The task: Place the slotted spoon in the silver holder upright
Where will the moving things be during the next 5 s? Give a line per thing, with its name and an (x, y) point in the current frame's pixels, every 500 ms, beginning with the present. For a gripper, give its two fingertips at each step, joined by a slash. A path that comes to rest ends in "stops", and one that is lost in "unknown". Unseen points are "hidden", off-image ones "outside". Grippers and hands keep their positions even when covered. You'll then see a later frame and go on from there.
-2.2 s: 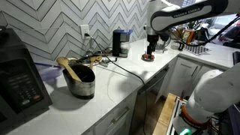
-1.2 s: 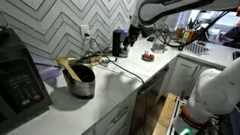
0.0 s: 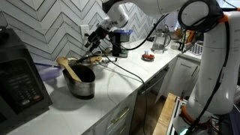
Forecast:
wooden slotted spoon: (71, 71) (71, 71) (71, 71) (71, 71) (70, 69) (68, 67) (68, 62) (70, 53) (67, 49) (61, 43) (59, 46)
gripper: (90, 51)/(86, 48) (91, 58)/(87, 54) (84, 61)/(77, 54) (73, 67)/(65, 58) (67, 67)/(60, 60) (63, 67)/(61, 64) (60, 58)/(59, 56) (63, 51)/(63, 50) (63, 48)/(62, 47) (56, 40)/(56, 39) (51, 41)/(51, 41)

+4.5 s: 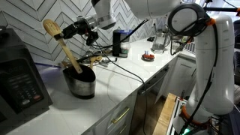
wooden slotted spoon: (61, 43) (59, 45) (57, 48) (55, 45) (54, 45) (53, 50) (52, 53) (52, 56) (58, 56) (65, 54) (62, 52)
silver utensil holder: (81, 82) (78, 81) (76, 80) (72, 79) (70, 78) (68, 78) (62, 76) (62, 79) (68, 80) (74, 80) (75, 80)
gripper: (56, 40)/(56, 39) (52, 41)/(52, 41) (52, 45)/(52, 45) (50, 42)/(50, 42) (49, 42)/(49, 42) (48, 49)/(48, 49) (47, 49)/(47, 50) (46, 55)/(46, 55) (57, 55)/(57, 55) (61, 53)/(62, 53) (58, 51)/(59, 50)

